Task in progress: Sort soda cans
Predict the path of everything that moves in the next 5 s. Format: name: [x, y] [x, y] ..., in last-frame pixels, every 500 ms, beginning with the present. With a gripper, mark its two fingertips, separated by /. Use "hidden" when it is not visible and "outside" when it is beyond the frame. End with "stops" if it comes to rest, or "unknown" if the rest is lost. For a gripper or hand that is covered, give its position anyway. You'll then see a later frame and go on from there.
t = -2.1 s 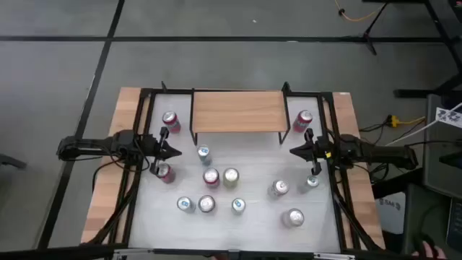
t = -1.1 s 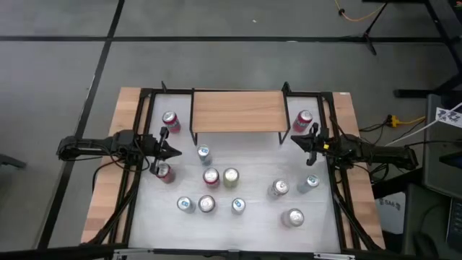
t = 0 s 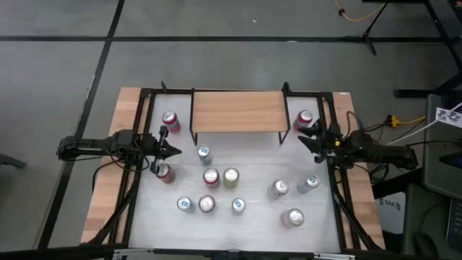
red Fanta can: [302, 121] [302, 121] [302, 121] [302, 121] [302, 121] [302, 121] [302, 120] [300, 119] [301, 119] [303, 115] [309, 103]
robot's right gripper: [298, 137]/[298, 129] [311, 118]/[313, 106] [308, 106]/[320, 94] [306, 110]/[314, 97] [304, 112]/[310, 101] [304, 120]/[309, 109] [300, 123]/[305, 111] [299, 122]/[305, 111] [299, 121]/[304, 112] [301, 117]/[306, 107] [309, 104]/[315, 94]

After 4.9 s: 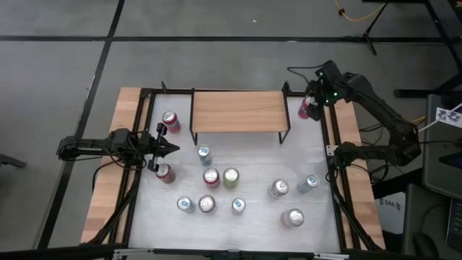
red Fanta can: [308, 107] [315, 86] [291, 86] [275, 94] [276, 90] stops
robot's left gripper: [180, 148]/[180, 148] [180, 147]/[180, 147] [180, 143]/[180, 143] [180, 143]/[180, 143] [180, 143]/[180, 143] [180, 143]/[180, 143] [180, 143]/[180, 143] [180, 142]/[180, 142] [176, 136]/[176, 136] [175, 128]/[174, 137] [195, 131]/[194, 140]
robot's right gripper: [307, 108]/[313, 98] [315, 89]/[322, 77] [293, 90]/[296, 77] [277, 97]/[278, 84] [277, 93]/[280, 81] [277, 93]/[280, 80] [277, 94]/[280, 79] [282, 90]/[286, 74] [293, 95]/[298, 78] [307, 111]/[307, 94] [298, 125]/[296, 110]

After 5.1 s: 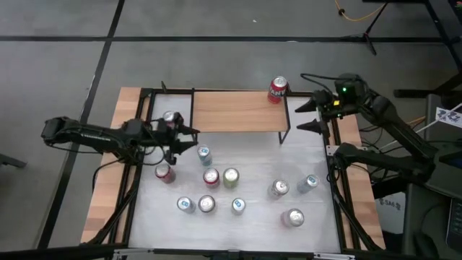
slim light blue can: [204, 155] [204, 155] [204, 155] [204, 155] [204, 155] [204, 155] [204, 155] [205, 155] [205, 155] [209, 150] [218, 138]
robot's left gripper: [201, 133]/[199, 143] [214, 137]/[215, 147] [205, 141]/[207, 150] [206, 146]/[208, 154] [206, 144]/[208, 153] [204, 141]/[208, 156] [203, 140]/[206, 156] [204, 144]/[207, 160] [204, 145]/[209, 159] [207, 146]/[210, 154] [217, 130]/[222, 140]

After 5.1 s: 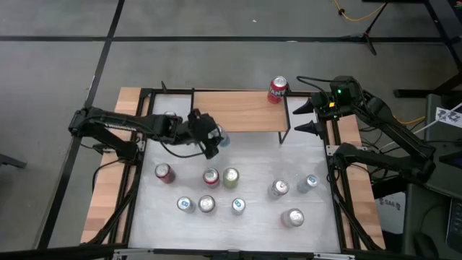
slim light blue can: [219, 136] [212, 100] [203, 84] stops
robot's left gripper: [217, 125]/[222, 135] [208, 89]/[214, 99] [199, 74]/[205, 82] [198, 76]/[204, 84] [197, 76]/[204, 85] [197, 77]/[204, 87] [197, 77]/[204, 87] [199, 78]/[207, 89] [196, 75]/[205, 87] [185, 73]/[194, 87] [162, 98]/[173, 110]

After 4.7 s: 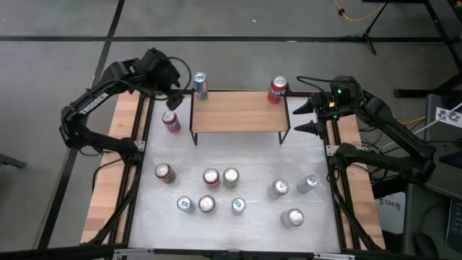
red Fanta can: [171, 122] [171, 122] [171, 122] [171, 122] [171, 122] [171, 122] [166, 124] [174, 129] [192, 128] [221, 118] [233, 112]
robot's left gripper: [174, 84]/[183, 97] [163, 106]/[172, 118] [165, 106]/[174, 118] [166, 112]/[175, 124] [166, 116]/[175, 127] [167, 116]/[176, 125] [163, 117]/[171, 126] [162, 119]/[170, 129] [192, 123]/[198, 136] [230, 111]/[232, 125] [230, 102]/[233, 115]

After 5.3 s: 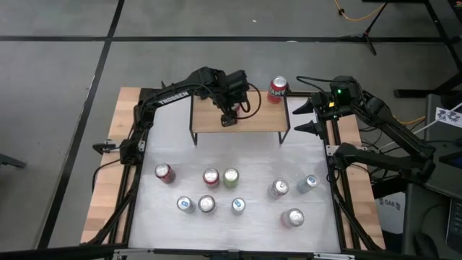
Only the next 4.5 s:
robot's left gripper: [230, 101]/[233, 116] [232, 99]/[235, 115] [230, 95]/[233, 112] [213, 103]/[215, 122] [196, 116]/[200, 133] [194, 127]/[198, 142] [197, 130]/[200, 145] stops
robot's right gripper: [294, 128]/[293, 114] [294, 128]/[293, 114] [294, 128]/[293, 113] [294, 128]/[291, 113] [284, 118]/[281, 101] [253, 116]/[251, 97] [226, 112]/[225, 95] [226, 112]/[227, 94] [227, 115]/[228, 99] [229, 119]/[229, 106]

